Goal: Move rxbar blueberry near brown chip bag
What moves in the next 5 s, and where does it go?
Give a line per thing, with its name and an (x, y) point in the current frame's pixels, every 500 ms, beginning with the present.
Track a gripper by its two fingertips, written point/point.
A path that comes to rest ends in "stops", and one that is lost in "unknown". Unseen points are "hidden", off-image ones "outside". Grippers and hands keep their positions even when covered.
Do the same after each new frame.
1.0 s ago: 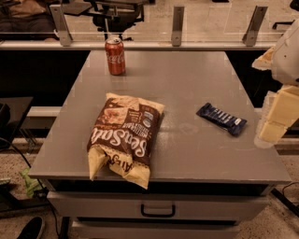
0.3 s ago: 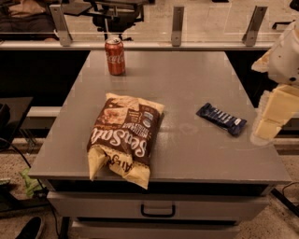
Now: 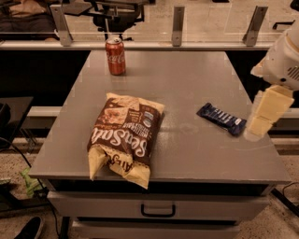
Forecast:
dark blue snack bar: (221, 119) (221, 119) (221, 119) (221, 119) (221, 119) (221, 119) (221, 117) (212, 115) (201, 114) (193, 117) (183, 120)
white robot gripper with yellow fingers: (251, 138)/(252, 73) (244, 134)/(248, 80) (235, 132)/(242, 84) (227, 131)/(234, 89) (220, 133)/(226, 97) (218, 128)/(222, 104) (218, 123)/(220, 110) (209, 120)/(210, 108) (200, 120)/(200, 106) (193, 123)/(192, 109) (184, 127)/(183, 112)

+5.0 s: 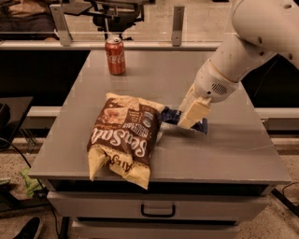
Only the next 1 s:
dark blue snack bar: (183, 120) (182, 126) (180, 132)
white robot gripper with yellow fingers: (184, 127)/(183, 112) (183, 134)/(180, 107) (183, 142)/(178, 101)

